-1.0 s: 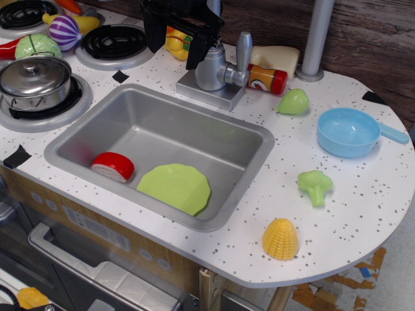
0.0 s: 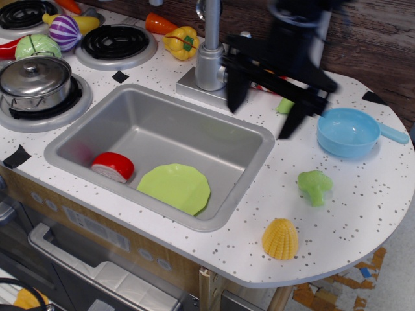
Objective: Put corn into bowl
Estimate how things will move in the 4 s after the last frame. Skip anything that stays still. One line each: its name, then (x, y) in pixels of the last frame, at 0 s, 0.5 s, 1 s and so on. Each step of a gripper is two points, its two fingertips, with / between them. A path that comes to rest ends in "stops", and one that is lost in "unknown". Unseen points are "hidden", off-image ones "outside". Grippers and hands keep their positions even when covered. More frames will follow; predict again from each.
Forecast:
yellow toy corn: (280, 239) (280, 239) (280, 239) (276, 238) (300, 198) (333, 150) (352, 123) (350, 128) (341, 129)
black robot gripper: (233, 112)/(283, 138) (254, 163)/(305, 192) (252, 209)/(303, 233) (247, 234)/(295, 255) (275, 200)/(318, 217) (310, 153)/(350, 168) (329, 119)/(367, 135) (323, 108)/(363, 127) (322, 107)/(361, 126)

